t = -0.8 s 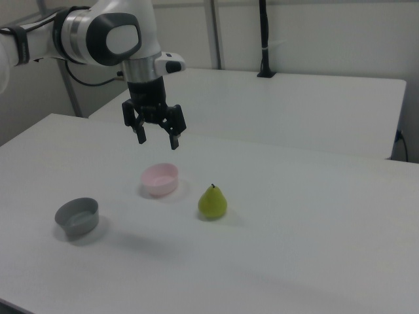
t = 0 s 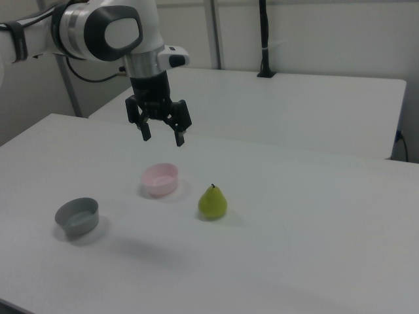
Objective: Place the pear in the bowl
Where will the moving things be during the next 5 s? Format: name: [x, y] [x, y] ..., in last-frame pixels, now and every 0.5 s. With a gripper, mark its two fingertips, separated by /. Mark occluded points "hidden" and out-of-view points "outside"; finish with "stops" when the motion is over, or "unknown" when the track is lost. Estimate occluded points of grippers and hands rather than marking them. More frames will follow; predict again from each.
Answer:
green pear: [213, 203] [213, 203] [213, 203] [213, 203] [213, 202] [211, 195] [202, 169] [190, 158] [171, 164] [158, 169] [160, 171]
gripper: [180, 145]/[150, 140] [180, 149]/[149, 145] [202, 166]/[173, 162] [220, 192]/[192, 189] [224, 203]/[198, 201] [224, 199]/[202, 198] [222, 163]/[199, 162] [187, 153]/[166, 152] [168, 155]/[149, 155] [165, 170]/[147, 171] [170, 161]/[147, 162]

